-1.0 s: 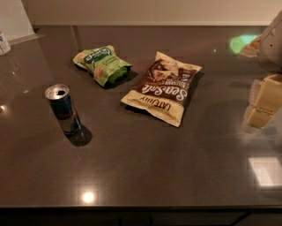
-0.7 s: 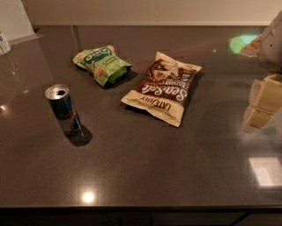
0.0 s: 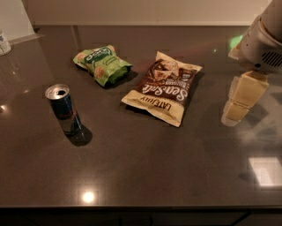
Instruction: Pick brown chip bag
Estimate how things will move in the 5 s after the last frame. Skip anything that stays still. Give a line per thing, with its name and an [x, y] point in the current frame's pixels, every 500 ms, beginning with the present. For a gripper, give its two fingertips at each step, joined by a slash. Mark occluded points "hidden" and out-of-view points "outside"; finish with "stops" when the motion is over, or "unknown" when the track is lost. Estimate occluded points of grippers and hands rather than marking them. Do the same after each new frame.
brown chip bag: [163, 88] [163, 88] [163, 88] [163, 88] [163, 88] [163, 88] [163, 88] [163, 88] [164, 87] [170, 82] [176, 75]
robot gripper: [227, 124]/[229, 56] [204, 112]/[221, 57] [181, 100]/[212, 59] [167, 92]/[217, 71] [158, 91]/[214, 80] [153, 92]/[208, 85] [152, 93]/[203, 88] [153, 93]/[197, 90] [159, 93]/[189, 91] [170, 88]/[188, 83] [177, 83]/[192, 76]

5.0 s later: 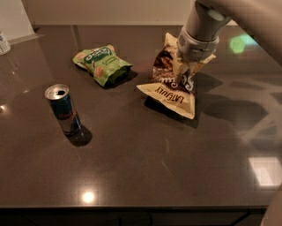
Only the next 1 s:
brown chip bag: [176, 75] [178, 62] [179, 48]
robot gripper: [177, 83]/[192, 76] [181, 69]/[195, 62] [184, 54]/[199, 46]

